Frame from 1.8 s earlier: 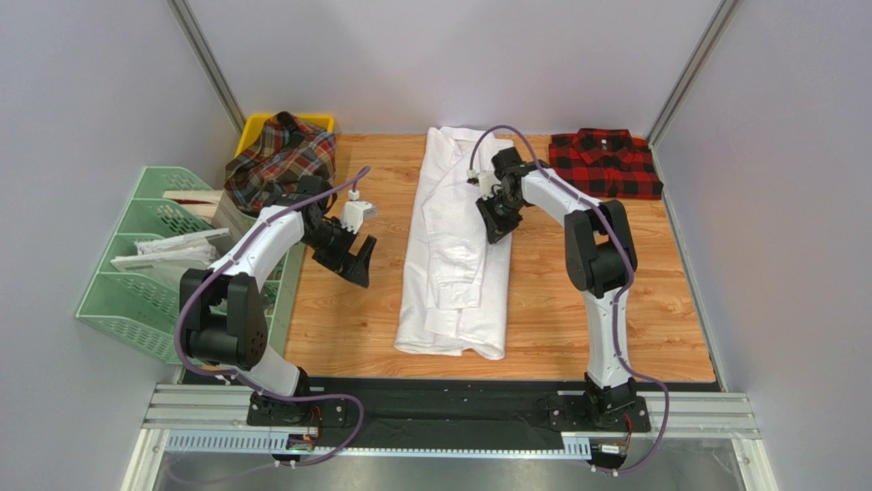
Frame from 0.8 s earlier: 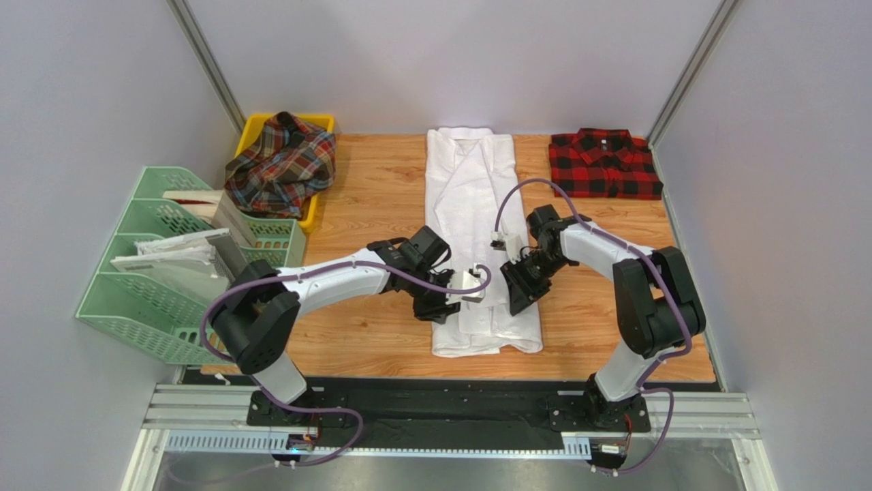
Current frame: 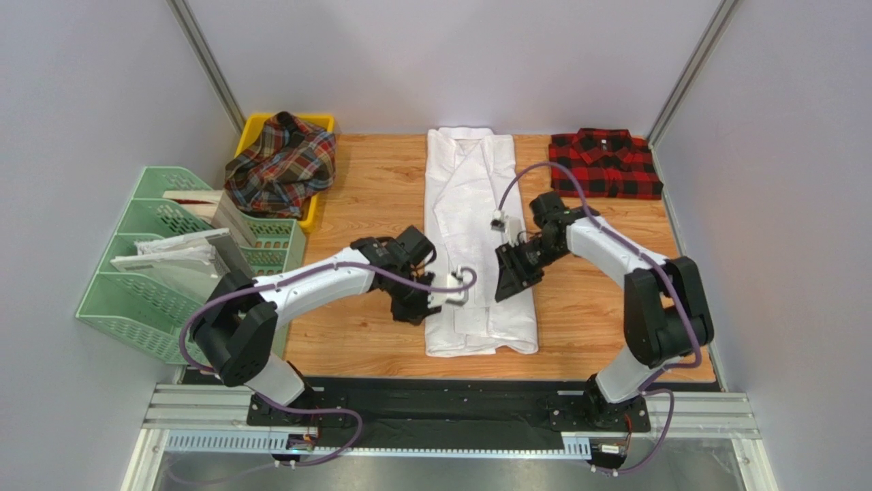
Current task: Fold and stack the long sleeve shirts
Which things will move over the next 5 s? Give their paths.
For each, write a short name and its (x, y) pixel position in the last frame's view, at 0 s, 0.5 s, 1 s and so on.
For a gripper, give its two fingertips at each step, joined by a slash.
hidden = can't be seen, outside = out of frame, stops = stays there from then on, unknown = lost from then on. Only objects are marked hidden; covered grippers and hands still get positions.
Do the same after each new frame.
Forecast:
white long sleeve shirt: (476, 241) (470, 243) (460, 247) (458, 247) (458, 247) (458, 247) (458, 247) (457, 254) (453, 267) (453, 249) (453, 232)
robot's left gripper: (419, 317)/(419, 323) (444, 267)/(446, 274) (416, 276)/(419, 282) (406, 257)/(412, 271) (397, 253)/(394, 297) (403, 342)/(386, 370) (414, 349)/(399, 368) (414, 352)/(414, 352) (408, 372)/(408, 372) (416, 320)/(416, 320) (424, 227)/(424, 227)
robot's right gripper: (497, 300)/(503, 296) (512, 279)/(521, 275) (491, 283)/(499, 280) (491, 277)/(503, 271) (495, 258)/(509, 219) (514, 369)/(503, 341) (502, 357)/(494, 340) (495, 348)/(495, 348) (497, 364)/(497, 364) (498, 315)/(498, 315) (489, 233)/(489, 233)

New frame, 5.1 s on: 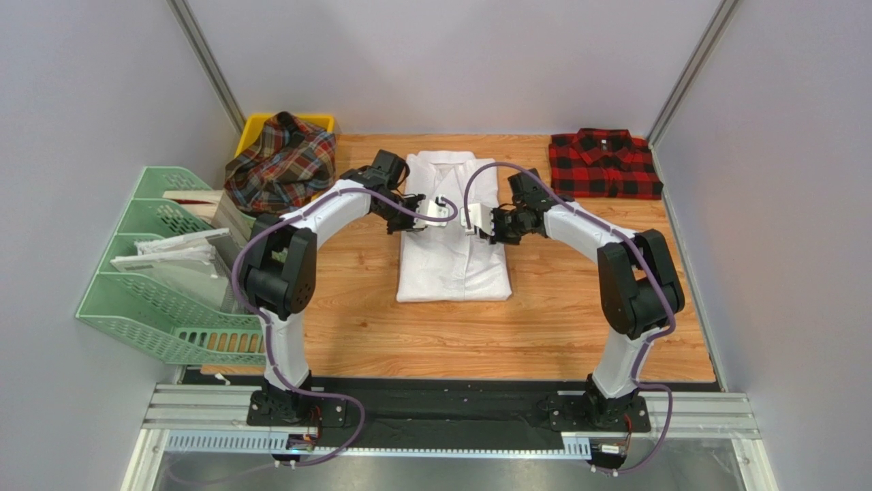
white long sleeve shirt: (452, 228) (452, 228) (452, 228) (452, 229) (452, 232) (452, 233) (452, 234) (454, 248) stops
robot's left gripper: (420, 231)/(420, 231) (409, 209)/(410, 221) (419, 240)/(425, 248) (441, 296)/(449, 294) (427, 305)/(433, 300) (430, 255)/(437, 254) (420, 256)/(429, 252) (407, 260)/(416, 264) (394, 336)/(390, 355) (407, 323)/(403, 335) (405, 325)/(405, 325)
robot's right gripper: (488, 238)/(488, 238) (490, 228)/(495, 203) (477, 248)/(485, 242) (452, 289)/(463, 294) (458, 294)/(467, 302) (463, 245)/(471, 248) (467, 254)/(474, 259) (478, 268)/(486, 266) (502, 361)/(501, 342) (498, 343)/(496, 327) (495, 328)/(495, 328)

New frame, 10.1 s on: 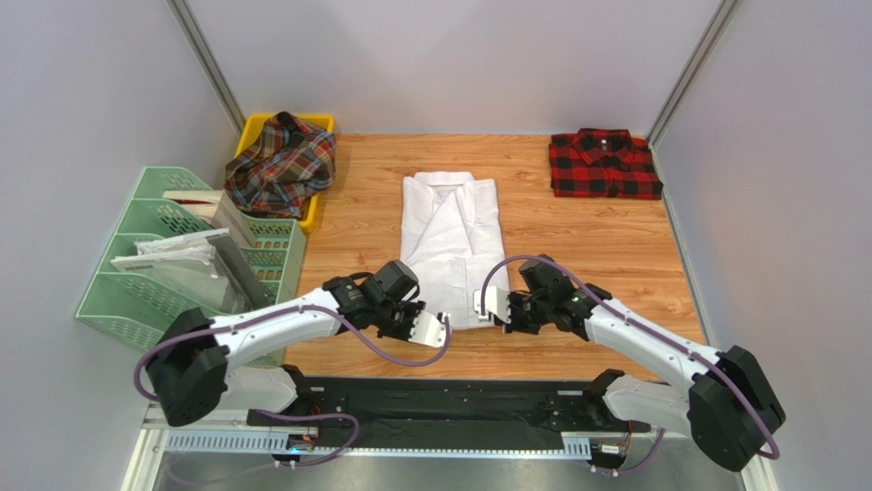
white long sleeve shirt: (451, 252) (446, 286) (445, 294) (443, 309) (443, 322) (443, 324) (443, 325) (441, 322) (437, 338) stops
robot's left gripper: (411, 328)/(411, 328) (402, 344)/(402, 344) (399, 294)/(399, 294) (398, 319)/(398, 319) (419, 291)/(416, 310) (433, 315)/(431, 333) (432, 324)/(432, 324) (430, 295)/(430, 295) (427, 323)/(427, 323) stops
robot's right gripper: (503, 324)/(503, 324) (507, 327)/(507, 327) (486, 282)/(486, 282) (484, 319)/(484, 319) (469, 282)/(474, 279) (440, 292)/(443, 292) (442, 296)/(444, 296) (443, 296)/(445, 296) (447, 309)/(450, 309) (441, 280)/(444, 280) (441, 293)/(444, 294)

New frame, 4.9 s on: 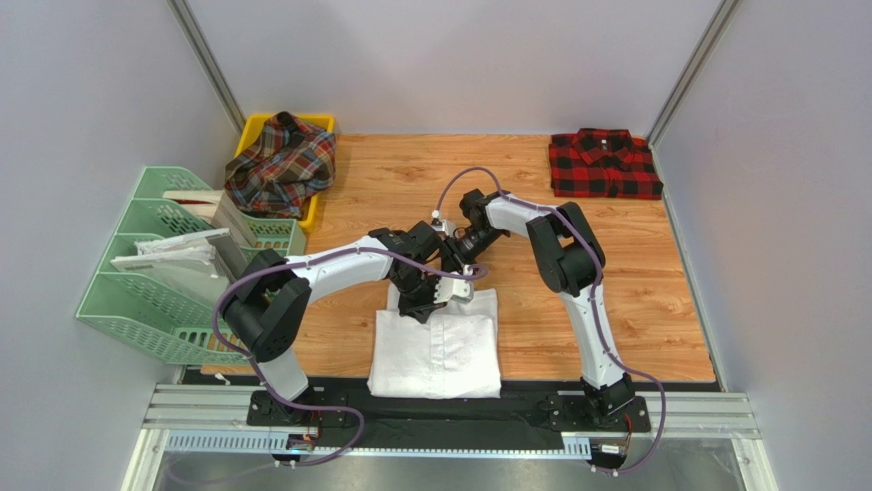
white long sleeve shirt: (436, 342) (437, 325) (437, 320) (437, 318) (441, 301) (444, 295) (444, 295) (448, 286) stops
robot's left gripper: (425, 322)/(425, 322) (429, 282)/(429, 282) (433, 275)/(433, 275) (438, 271)/(438, 271) (437, 261)/(437, 264) (402, 230)/(410, 248) (406, 244)/(411, 252) (408, 243)/(409, 244) (410, 261)/(419, 271) (428, 320)/(437, 316) (410, 322)/(419, 316)
robot's right gripper: (441, 293)/(444, 294) (442, 295)/(445, 295) (445, 295)/(447, 295) (446, 294)/(448, 295) (446, 265)/(451, 264) (489, 250)/(505, 242) (495, 258)/(497, 257) (494, 251)/(500, 248) (478, 260)/(496, 256) (449, 311)/(464, 321) (468, 309)/(483, 319)

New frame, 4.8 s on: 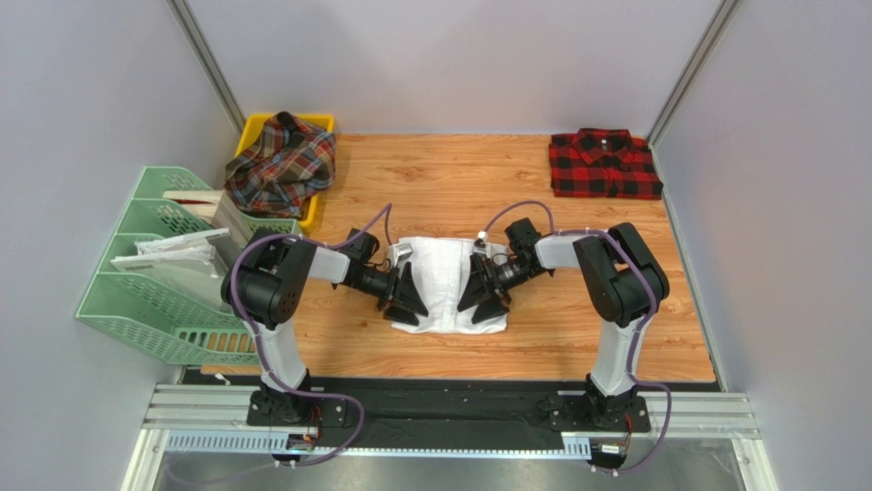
white long sleeve shirt: (448, 285) (448, 285) (461, 279) (468, 277) (467, 297) (466, 312) (466, 312) (464, 310) (423, 244) (391, 199) (405, 248)
robot's left gripper: (418, 322)/(427, 314) (412, 279)/(421, 281) (396, 226)/(408, 231) (379, 232)/(395, 238) (372, 258)/(387, 258) (398, 289)/(411, 284) (421, 301)/(430, 295) (427, 289)/(427, 289) (391, 168)/(391, 168) (400, 231)/(400, 231) (438, 272)/(442, 285)
robot's right gripper: (459, 308)/(472, 320) (470, 318)/(482, 318) (492, 327)/(504, 324) (476, 246)/(498, 229) (452, 291)/(463, 266) (460, 306)/(466, 278) (465, 314)/(475, 290) (464, 310)/(477, 287) (504, 267)/(527, 255) (511, 274)/(534, 268) (512, 277)/(535, 274)

